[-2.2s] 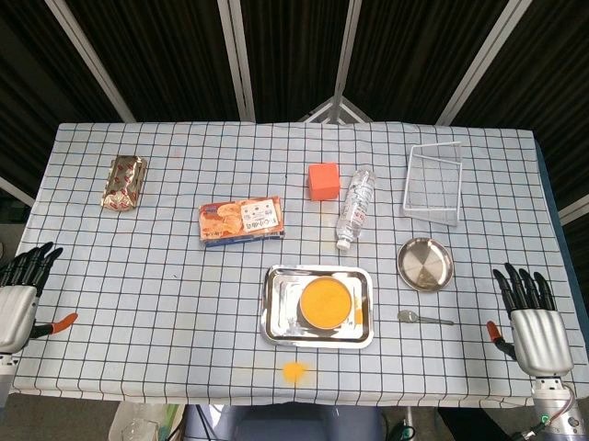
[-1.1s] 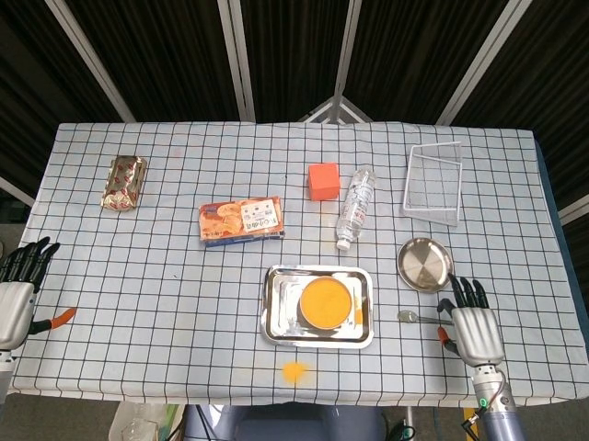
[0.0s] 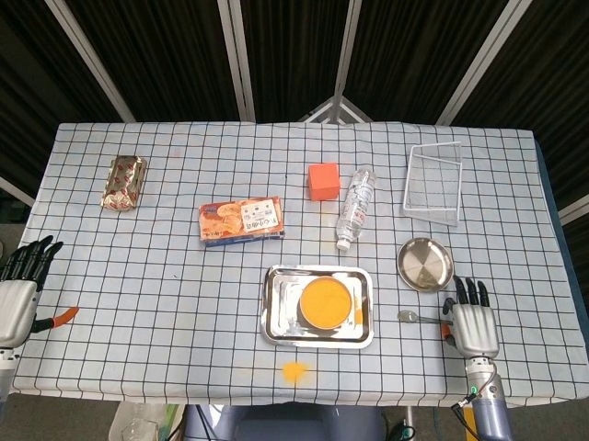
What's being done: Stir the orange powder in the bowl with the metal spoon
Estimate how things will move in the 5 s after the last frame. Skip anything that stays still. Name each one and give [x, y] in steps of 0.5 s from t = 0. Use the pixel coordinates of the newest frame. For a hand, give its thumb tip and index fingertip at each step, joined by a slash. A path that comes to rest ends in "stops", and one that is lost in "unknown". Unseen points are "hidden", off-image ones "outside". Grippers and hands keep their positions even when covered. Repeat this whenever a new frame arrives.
metal spoon: [424, 319] [424, 319] [424, 319] [424, 318] [424, 319] [424, 314] [425, 306] [410, 295] [373, 294] [349, 300] [342, 305]
right robot hand: [443, 324]/[445, 312] [445, 327]/[447, 315] [445, 328]/[447, 318] [445, 326]/[447, 320] [446, 325]/[448, 320] [449, 320]/[450, 317] [450, 313]/[451, 310] [434, 302]/[435, 299] [398, 297]/[398, 294] [375, 302]/[376, 299] [368, 307]/[369, 302]

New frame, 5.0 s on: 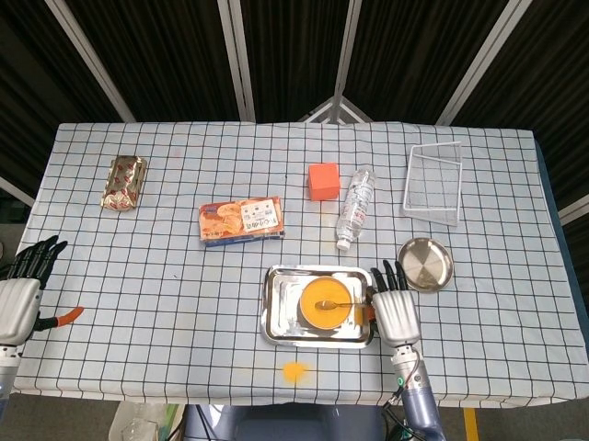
right robot hand: [368, 307]/[369, 302] [373, 309]/[372, 299] [379, 315]/[375, 285] [387, 319]/[383, 295] [385, 317]/[381, 302] [374, 314]/[370, 301] [370, 310]/[367, 302] [368, 309]/[366, 303] stops

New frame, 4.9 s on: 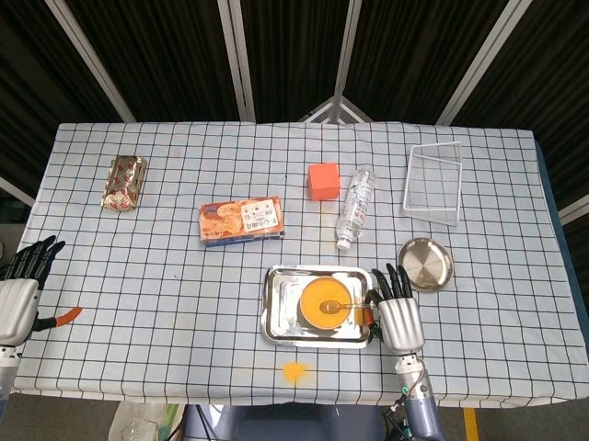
right robot hand: [366, 308]/[366, 303] [366, 306]/[366, 301] [367, 307]/[367, 297] [370, 309]/[370, 291] [374, 307]/[371, 293] [375, 308]/[371, 300] [376, 310]/[368, 289] [376, 316]/[371, 299] [373, 312]/[371, 303] [373, 312]/[372, 305] [375, 315]/[370, 293]

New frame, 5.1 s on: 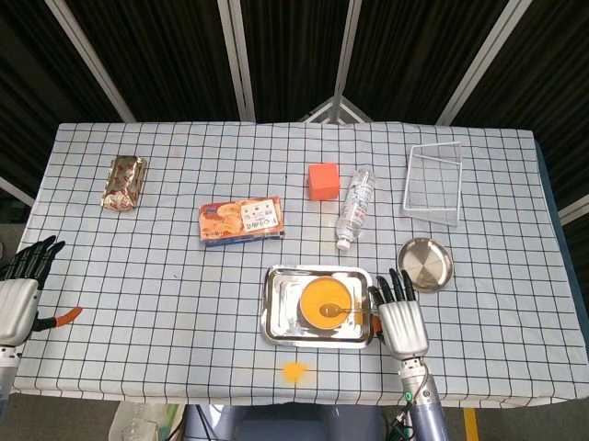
right robot hand: [375, 316]/[369, 289] [370, 317]/[365, 293] [366, 313]/[363, 295] [366, 313]/[364, 297] [367, 314]/[366, 299] [367, 314]/[366, 302] [366, 313]/[366, 303] [366, 313]/[366, 305] [367, 312]/[366, 305] [367, 312]/[366, 305] [362, 305]/[361, 298]

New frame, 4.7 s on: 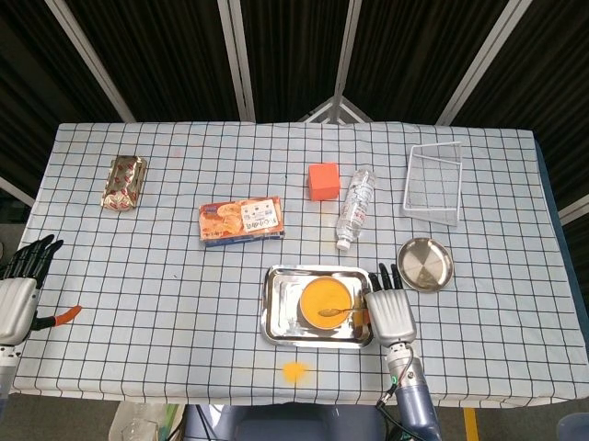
metal spoon: [346, 311] [339, 301] [345, 295] [349, 301] [348, 303] [342, 299] [339, 293] [345, 290] [353, 298] [348, 301] [346, 295]
right robot hand: [366, 312]/[365, 305] [359, 300]/[358, 293] [360, 293]/[358, 287] [359, 301]/[356, 295] [356, 302]/[353, 296] [350, 296]/[347, 290] [347, 290]/[344, 284] [353, 289]/[350, 283] [360, 297]/[357, 291] [356, 300]/[353, 294] [355, 292]/[352, 286]

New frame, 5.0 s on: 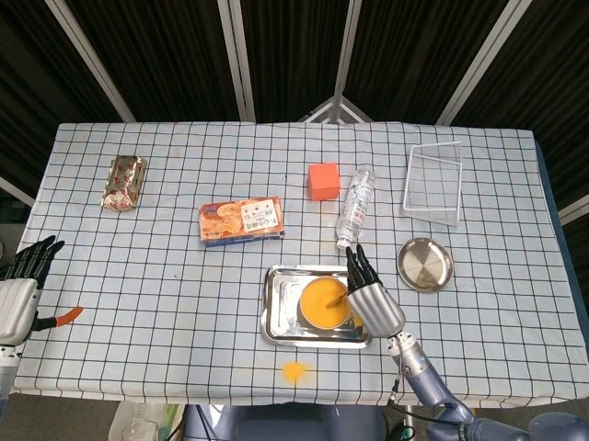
metal spoon: [346, 295] [347, 289] [351, 289] [348, 287] [342, 285] [341, 284] [335, 290] [341, 300] [342, 290] [343, 285] [343, 290]

